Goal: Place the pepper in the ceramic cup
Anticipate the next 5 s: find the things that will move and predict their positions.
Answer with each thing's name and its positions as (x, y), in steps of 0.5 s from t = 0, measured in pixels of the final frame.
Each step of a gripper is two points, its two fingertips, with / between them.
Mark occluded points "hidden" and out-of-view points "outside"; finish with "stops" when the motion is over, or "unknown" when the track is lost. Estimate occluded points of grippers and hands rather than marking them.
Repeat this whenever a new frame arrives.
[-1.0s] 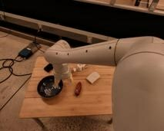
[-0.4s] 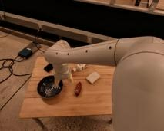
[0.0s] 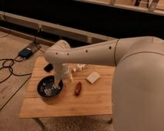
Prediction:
red chili pepper: (78, 89) (78, 89) (78, 89) (78, 89) (78, 89) (78, 89) (78, 89) (78, 89) (79, 89) (80, 89) (80, 85)
robot's right gripper: (57, 86)/(73, 84) (57, 86)/(73, 84) (57, 86)/(73, 84) (64, 84)/(79, 83) (70, 82)/(84, 81) (73, 84)/(87, 83) (74, 86)/(87, 85) (74, 87)/(87, 86) (77, 88)/(84, 87) (81, 87)/(82, 87) (80, 83)/(81, 82)

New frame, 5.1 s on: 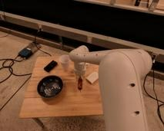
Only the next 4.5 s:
red chili pepper: (80, 84) (77, 75) (75, 68) (73, 63) (69, 59) (67, 55) (66, 54) (65, 55) (65, 56) (65, 57)
robot's right gripper: (80, 81)/(81, 81) (77, 73)/(78, 73) (74, 65)/(75, 65) (72, 60)/(73, 60) (68, 56)/(69, 56) (65, 53)/(65, 52) (64, 51)/(65, 50) (63, 52)/(64, 51) (60, 55)/(66, 51) (57, 56)/(69, 50)

